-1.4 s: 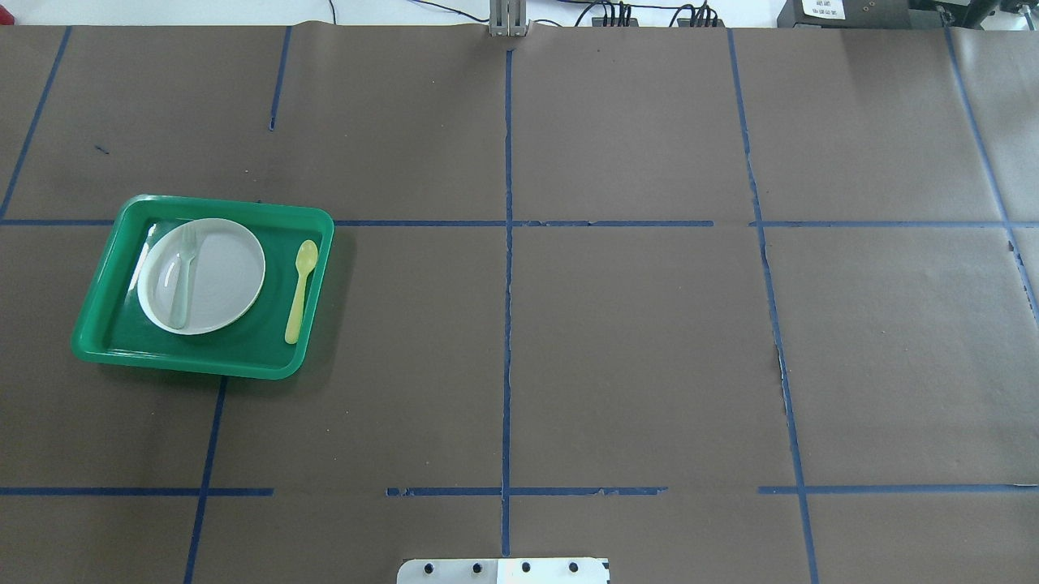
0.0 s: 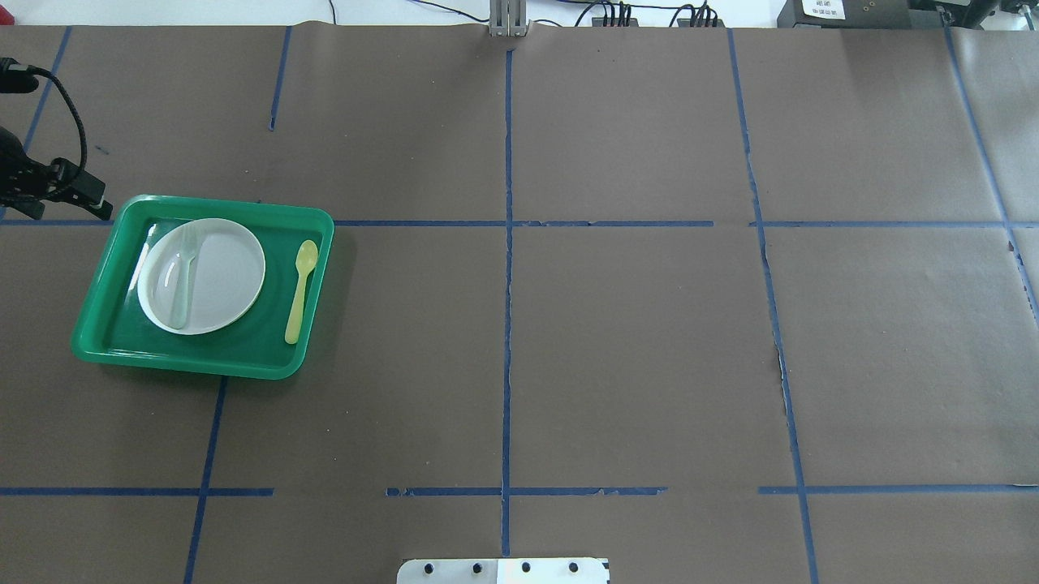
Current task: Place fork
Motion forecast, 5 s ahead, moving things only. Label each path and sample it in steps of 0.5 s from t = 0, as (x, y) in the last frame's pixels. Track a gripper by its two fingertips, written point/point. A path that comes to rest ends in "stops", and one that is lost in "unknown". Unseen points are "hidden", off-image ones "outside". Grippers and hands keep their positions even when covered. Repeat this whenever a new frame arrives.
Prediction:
pale translucent plastic fork: (183, 277) (183, 277) (183, 277) (183, 277) (183, 276) (142, 247) (107, 250) (103, 254) (117, 263) (132, 271) (132, 271)
robot's left gripper: (45, 214)/(109, 217) (131, 260)/(189, 261) (159, 270)/(212, 270) (172, 273)/(204, 274) (185, 271)/(194, 272) (149, 241)/(158, 241) (109, 244)/(118, 245) (103, 249)/(112, 250) (99, 250)/(119, 253) (70, 234)/(130, 242) outside/(14, 190)

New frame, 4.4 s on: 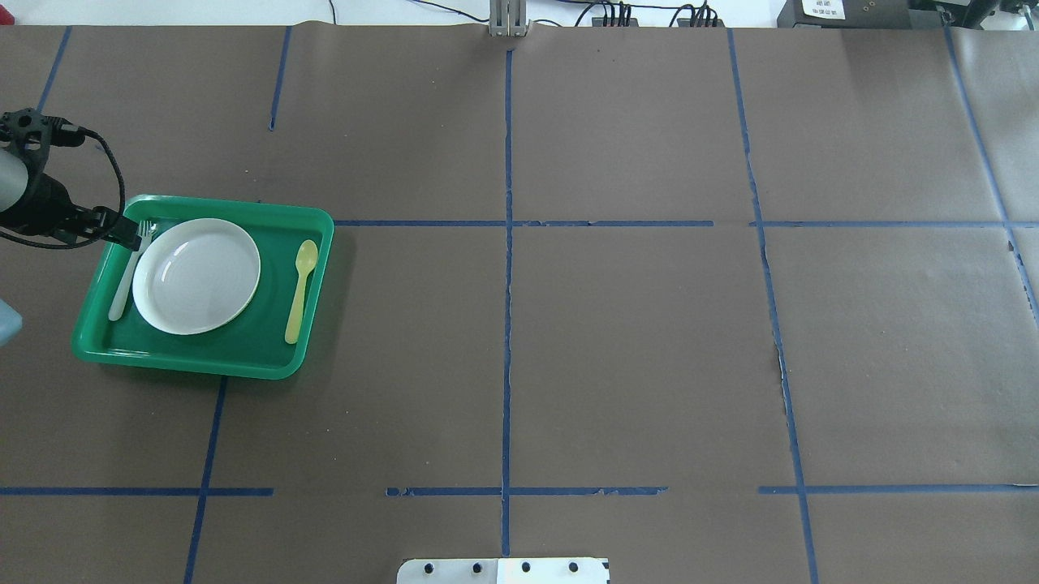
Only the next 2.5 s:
robot's left gripper: (74, 238)/(132, 245) outside/(39, 198) outside outside outside outside

